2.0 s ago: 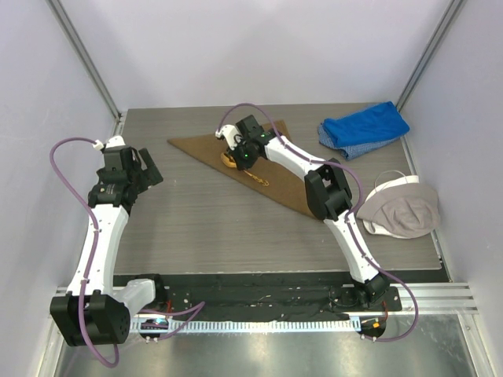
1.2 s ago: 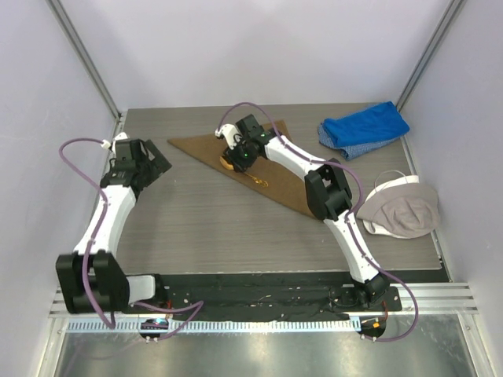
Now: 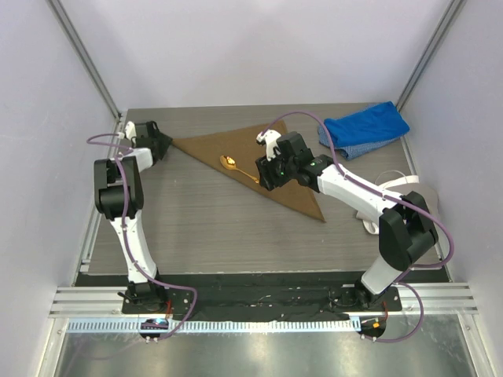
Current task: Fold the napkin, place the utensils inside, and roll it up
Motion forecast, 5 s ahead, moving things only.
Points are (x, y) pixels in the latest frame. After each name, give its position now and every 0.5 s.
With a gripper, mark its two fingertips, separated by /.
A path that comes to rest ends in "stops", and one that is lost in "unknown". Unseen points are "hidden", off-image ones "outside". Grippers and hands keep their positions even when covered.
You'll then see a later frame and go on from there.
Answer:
brown cloth napkin: (259, 161) (258, 161) (258, 161) (258, 161) (261, 162) (265, 164) stops
robot's left gripper: (166, 149)/(171, 140) (169, 144)/(172, 139) (171, 141)/(171, 141) (165, 147)/(165, 147) (196, 144)/(196, 144) (233, 152)/(233, 152) (252, 162)/(252, 162) (258, 172)/(259, 172) (264, 177)/(264, 177) (263, 180)/(269, 178) (254, 174)/(269, 169)
robot's right gripper: (260, 183)/(271, 176) (261, 183)/(271, 176) (261, 183)/(271, 176) (263, 183)/(275, 175) (263, 183)/(275, 176) (266, 190)/(277, 184) (267, 189)/(280, 184) (268, 188)/(280, 182) (268, 188)/(281, 182) (273, 186)/(288, 180) (296, 182)/(313, 183)

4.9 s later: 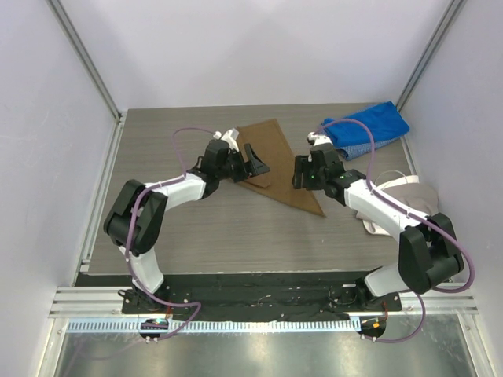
brown cloth napkin: (268, 165) (268, 165) (268, 165) (268, 165) (268, 165) (267, 165) (262, 162) (255, 159) (253, 158) stops
robot's left gripper: (255, 174)/(269, 169) (231, 178)/(251, 172) (185, 172)/(208, 165) (183, 173)/(207, 166) (181, 175)/(205, 168) (181, 177)/(205, 170) stops
robot's right gripper: (293, 181)/(310, 181) (307, 196)/(324, 201) (315, 205)/(330, 212) (318, 212)/(330, 217) (319, 212)/(325, 215) (318, 212)/(320, 213) (300, 185)/(302, 185) (263, 163)/(265, 164) (239, 158)/(240, 158) (226, 159)/(228, 159) (221, 161)/(223, 161)

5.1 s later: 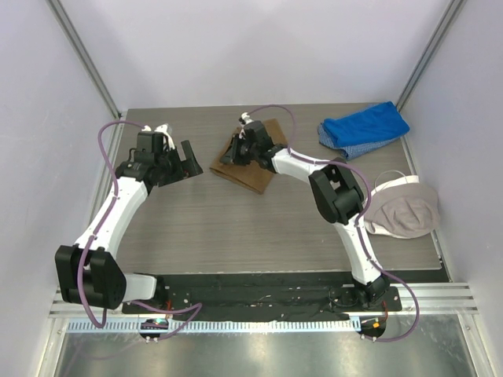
brown cloth napkin: (251, 157) (251, 157) (251, 157) (251, 157) (251, 157) (251, 157) (244, 162) (235, 172) (233, 174) stops
robot's left gripper: (178, 178)/(202, 170) (179, 178)/(202, 170) (188, 178)/(207, 167) (202, 172)/(218, 161) (209, 168)/(217, 162) (215, 166)/(215, 165) (211, 179)/(211, 179) (205, 191)/(205, 191) (203, 194)/(203, 193) stops
robot's right gripper: (221, 162)/(223, 162) (214, 160)/(223, 161) (221, 153)/(232, 154) (262, 158)/(273, 160) (264, 164)/(276, 165) (267, 168)/(279, 168) (240, 186)/(254, 177) (210, 212)/(223, 195) (207, 209)/(220, 194) (215, 202)/(228, 189) (226, 202)/(233, 195)

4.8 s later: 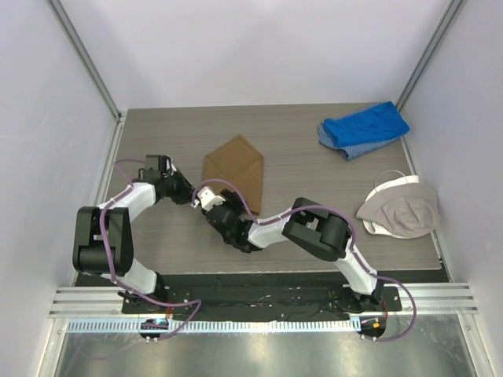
robot's left gripper: (201, 196)/(201, 195) (198, 199)/(203, 193) (181, 208)/(196, 194) (179, 208)/(195, 195) (190, 211)/(205, 200) (197, 207)/(203, 202) (201, 201)/(201, 201) (198, 201)/(198, 201) (198, 202)/(198, 202) (197, 202)/(198, 202) (192, 204)/(197, 198)
robot's right gripper: (224, 202)/(236, 192) (227, 202)/(228, 200) (225, 204)/(226, 202) (223, 210)/(224, 210) (224, 211)/(225, 210) (224, 211)/(225, 210) (223, 213)/(229, 208) (228, 215)/(239, 198) (219, 218)/(228, 199) (223, 219)/(230, 205) (224, 216)/(224, 216)

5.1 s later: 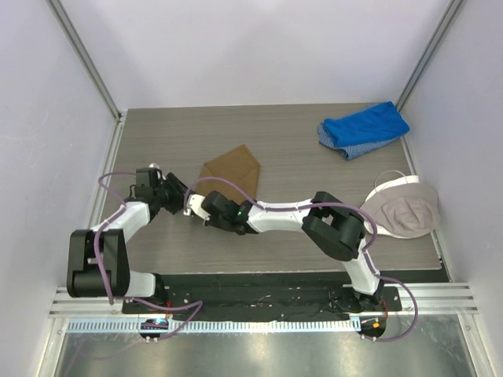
robot's left gripper: (188, 203)/(196, 194) (175, 212)/(189, 198) (182, 214)/(196, 200) (185, 212)/(198, 198) (197, 216)/(207, 200) (206, 200)/(210, 183) (201, 193)/(208, 178) (193, 194)/(204, 182) (193, 199)/(203, 190) (196, 195)/(206, 188) (200, 192)/(211, 182)

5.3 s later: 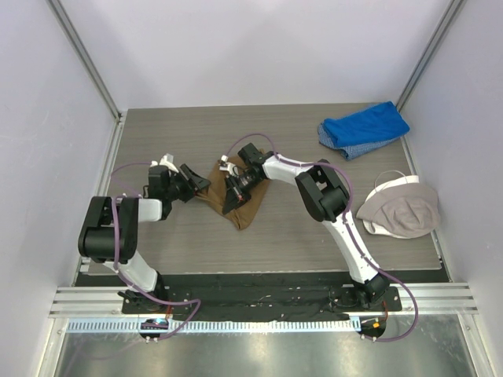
brown cloth napkin: (235, 189) (233, 187) (229, 181) (229, 180) (229, 180) (229, 181) (229, 186) stops
robot's left gripper: (202, 189)/(210, 182) (206, 187)/(206, 187) (203, 193)/(203, 192) (203, 193)/(203, 193) (202, 194)/(203, 193) (202, 194)/(203, 193) (199, 198)/(205, 193) (180, 210)/(196, 198) (183, 210)/(198, 202) (190, 213)/(201, 207) (191, 206)/(202, 201)
robot's right gripper: (225, 213)/(226, 213) (227, 212)/(227, 212) (226, 208)/(234, 202) (219, 214)/(228, 197) (217, 209)/(226, 191) (218, 216)/(226, 199) (221, 206)/(221, 206) (222, 210)/(222, 209) stops

